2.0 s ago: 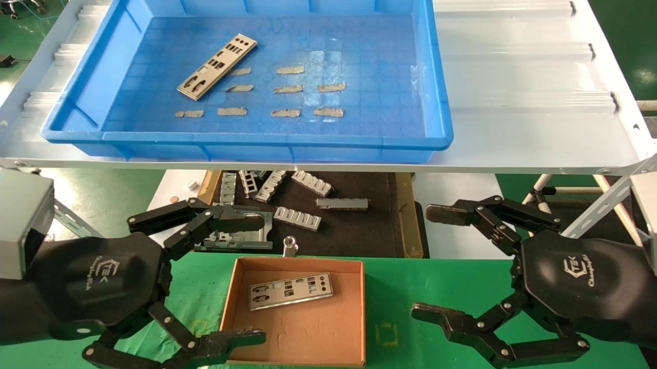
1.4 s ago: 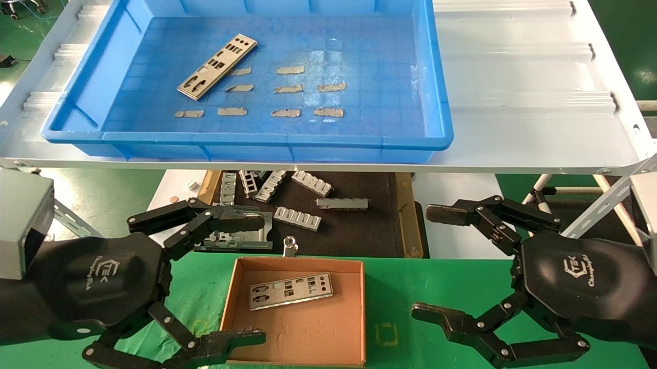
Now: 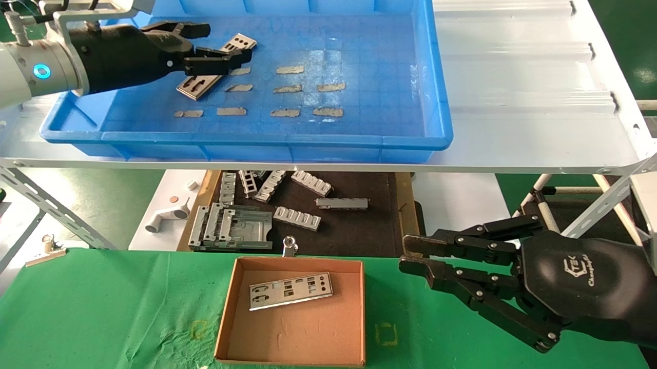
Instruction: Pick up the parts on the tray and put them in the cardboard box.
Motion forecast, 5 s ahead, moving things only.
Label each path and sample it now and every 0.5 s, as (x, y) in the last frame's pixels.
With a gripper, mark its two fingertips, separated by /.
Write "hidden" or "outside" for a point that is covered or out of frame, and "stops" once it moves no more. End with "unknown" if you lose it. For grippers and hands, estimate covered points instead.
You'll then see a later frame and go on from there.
metal I/O shield plate: (217, 66) (217, 66) (217, 66) (216, 62) (215, 58) (214, 51) (220, 43) (232, 88) (249, 218) (274, 286) (287, 292)
left gripper: (209, 30)/(250, 55) (211, 33)/(254, 58) (207, 38)/(248, 62) (212, 36)/(246, 56) (218, 34)/(244, 50) (223, 28)/(243, 42) (233, 14)/(252, 34) (255, 56)/(265, 91) (272, 190)/(283, 230) (296, 266)/(302, 301) (306, 277)/(310, 305)

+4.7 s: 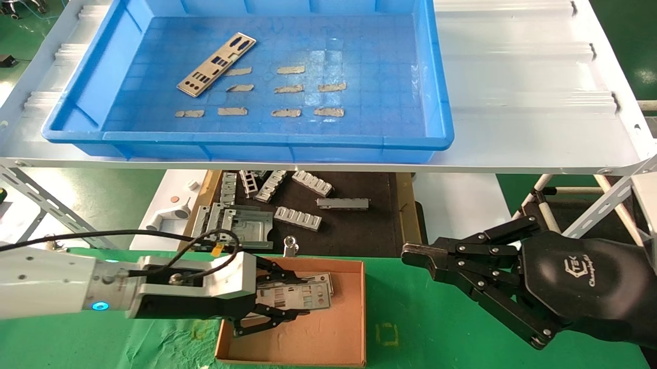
metal I/O shield plate: (286, 296) (288, 289) (289, 288) (290, 287) (289, 284) (286, 280) (284, 276) stops
metal I/O shield plate: (292, 291) (292, 291) (292, 290) (292, 289) (290, 286) (287, 282) (284, 278) stops
brown cardboard box: (294, 312) (294, 312) (294, 311) (295, 311) (294, 307) (292, 302) (289, 296) stops
left gripper: (307, 281)/(309, 312) (306, 274)/(311, 300) (306, 272)/(311, 297) (307, 270)/(311, 295) (305, 265)/(311, 294) (303, 257)/(310, 293) (300, 249)/(310, 292) (296, 242)/(306, 292) (290, 229)/(304, 284) (284, 211)/(301, 271) (277, 206)/(289, 282)
right gripper: (402, 249)/(401, 257) (402, 249)/(401, 257) (402, 249)/(401, 257) (402, 249)/(401, 257) (402, 249)/(401, 257) (402, 249)/(401, 257) (402, 249)/(401, 257) (402, 249)/(401, 257) (402, 248)/(401, 258) (405, 238)/(399, 269) (413, 225)/(403, 287)

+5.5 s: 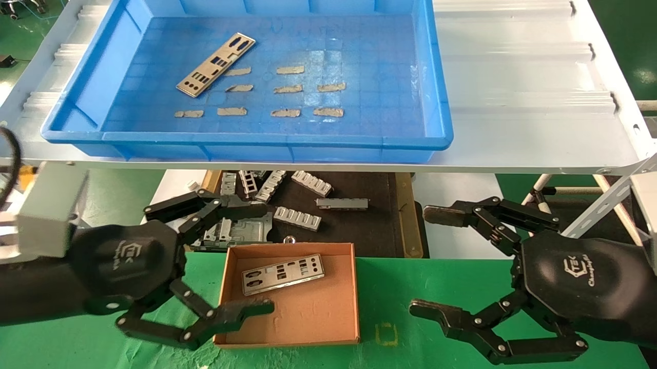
left gripper: (269, 209)/(273, 305) (263, 227)/(263, 349) (263, 223)/(264, 340) (263, 222)/(265, 337) (263, 222)/(265, 337) (263, 221)/(265, 336) (263, 221)/(265, 336) (263, 221)/(265, 336) (263, 221)/(265, 336) (263, 220)/(265, 334) (262, 216)/(266, 327)

